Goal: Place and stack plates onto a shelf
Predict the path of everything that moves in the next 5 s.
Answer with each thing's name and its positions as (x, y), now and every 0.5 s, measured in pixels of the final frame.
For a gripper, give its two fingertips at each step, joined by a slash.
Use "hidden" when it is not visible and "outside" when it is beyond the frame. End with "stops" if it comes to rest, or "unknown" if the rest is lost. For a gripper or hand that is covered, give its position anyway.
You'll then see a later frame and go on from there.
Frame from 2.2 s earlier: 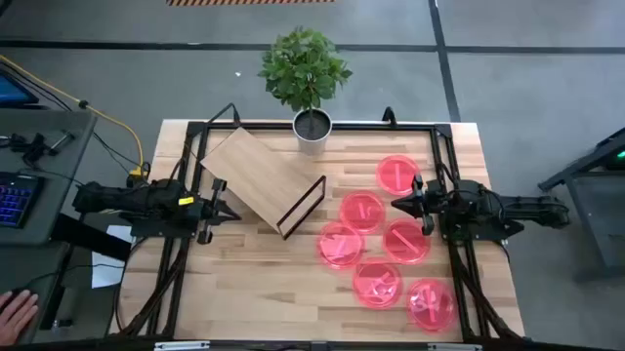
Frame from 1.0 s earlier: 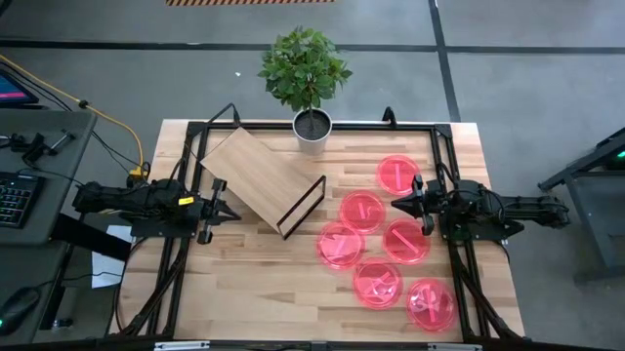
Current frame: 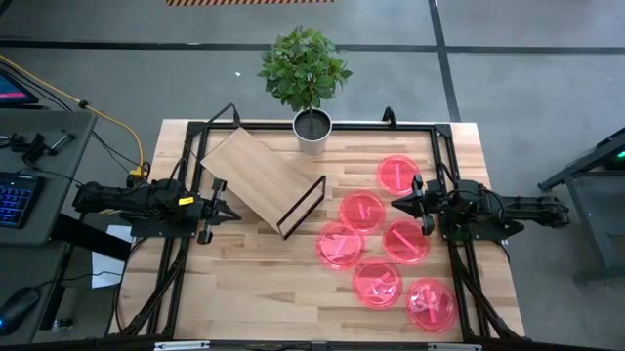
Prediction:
translucent pink plate: (397, 175) (397, 175) (397, 175) (397, 175) (397, 173) (396, 170) (388, 173) (386, 172) (383, 170) (376, 167) (367, 163)
robot's right gripper: (391, 204)/(391, 204) (411, 169)/(411, 169) (386, 183)/(387, 183) (409, 186)/(419, 191) (408, 186)/(416, 191) (402, 184)/(409, 189) (401, 183)/(407, 187) (400, 181)/(407, 185) (401, 181)/(403, 182) (402, 167)/(402, 167) (394, 157)/(394, 157)

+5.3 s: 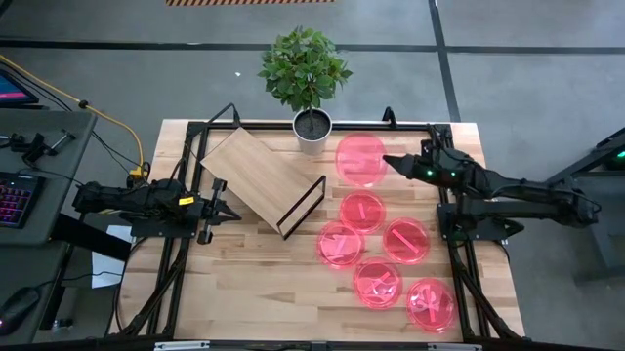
translucent pink plate: (361, 160) (356, 170) (344, 178) (323, 180) (315, 178) (308, 185) (305, 186) (297, 180) (264, 153) (242, 153) (235, 157)
robot's left gripper: (241, 219)/(241, 219) (244, 203)/(244, 203) (212, 170)/(212, 170) (239, 170)/(239, 171) (268, 174)/(270, 175) (283, 180)/(286, 181) (290, 184)/(293, 185) (288, 179)/(288, 179) (238, 145)/(238, 145) (231, 160)/(231, 160) (225, 165)/(225, 164)
robot's right gripper: (383, 157)/(383, 157) (377, 165)/(377, 165) (363, 167)/(363, 167) (346, 164)/(346, 164) (338, 163)/(338, 163) (329, 169)/(329, 169) (327, 168)/(327, 168) (332, 167)/(334, 165) (369, 156)/(376, 152) stops

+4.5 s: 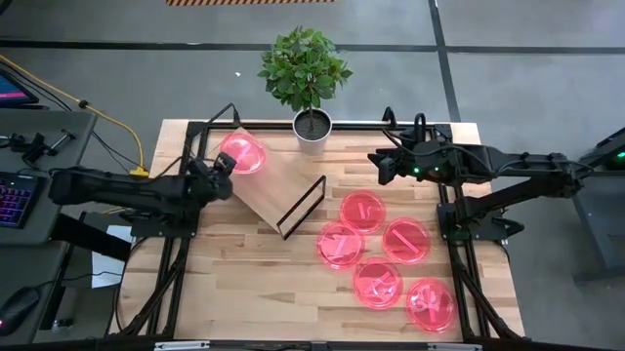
robot's left gripper: (231, 160)/(231, 160) (225, 165)/(225, 164) (224, 166)/(226, 161) (224, 171)/(229, 164) (218, 169)/(222, 162) (223, 166)/(228, 159) (236, 161)/(241, 156) (246, 151)/(246, 151) (242, 160)/(242, 160) (237, 169)/(237, 169) (234, 172)/(234, 172)

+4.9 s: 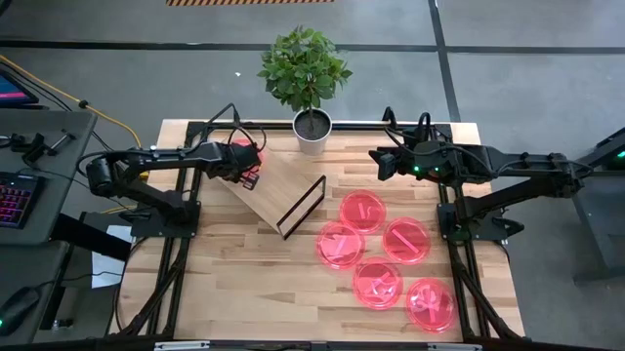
translucent pink plate: (362, 212) (362, 212) (362, 212) (362, 212) (361, 211) (354, 207) (339, 190) (325, 173) (317, 169) (312, 174) (292, 170)
robot's left gripper: (234, 173)/(234, 173) (243, 165)/(243, 165) (255, 156)/(255, 156) (258, 155)/(258, 155) (258, 155)/(258, 155) (239, 137)/(239, 137) (233, 135)/(233, 135) (253, 149)/(253, 150) (270, 165)/(272, 169) (288, 170)/(290, 173) (293, 173)/(294, 173)
robot's right gripper: (370, 152)/(377, 149) (387, 179)/(396, 177) (381, 208)/(388, 207) (382, 206)/(389, 205) (379, 207)/(382, 206) (378, 199)/(378, 199) (384, 180)/(384, 180) (355, 156)/(355, 156) (335, 153)/(335, 153) (333, 156)/(333, 156) (331, 156)/(331, 156)

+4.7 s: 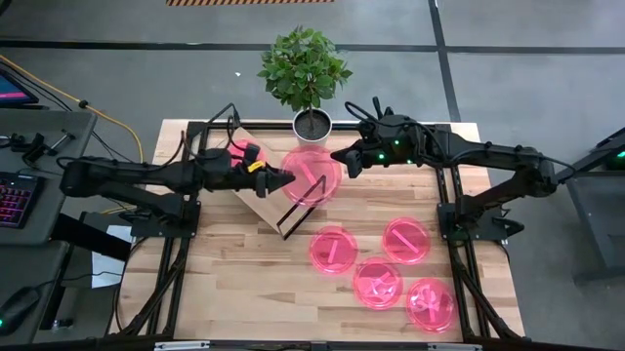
translucent pink plate: (241, 160) (241, 160) (241, 160) (241, 160) (243, 154) (254, 160) (253, 159) (252, 164) (253, 174) (257, 176) (255, 169)
translucent pink plate: (311, 175) (280, 166) (250, 156) (240, 156) (251, 164) (262, 173) stops
robot's left gripper: (292, 174)/(294, 177) (285, 166)/(285, 166) (237, 159)/(237, 159) (229, 159)/(229, 159) (240, 160)/(240, 160) (246, 170)/(246, 170) (245, 172)/(245, 172) (239, 176)/(239, 176) (239, 181)/(239, 181) (243, 180)/(243, 180) (243, 175)/(244, 175)
robot's right gripper: (332, 156)/(332, 156) (340, 154)/(340, 154) (384, 139)/(384, 139) stops

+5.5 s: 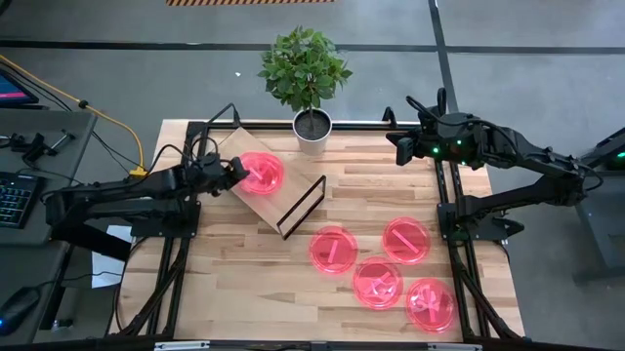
translucent pink plate: (333, 250) (333, 250) (333, 250) (333, 250) (333, 250) (333, 250) (333, 250) (333, 250) (333, 250) (342, 239) (330, 212)
robot's left gripper: (246, 175)/(248, 173) (245, 180)/(250, 176) (243, 173)/(249, 170) (244, 175)/(251, 172) (234, 163)/(242, 162) (245, 159)/(249, 160) (242, 151)/(243, 152) stops
robot's right gripper: (387, 136)/(387, 136) (387, 135)/(387, 135) (388, 135)/(388, 135) (388, 135)/(388, 135) (381, 137)/(381, 137) (389, 181)/(389, 181) (361, 234)/(364, 233) (351, 241)/(357, 239) (351, 242)/(352, 242) (361, 226)/(361, 226) (369, 204)/(369, 204)

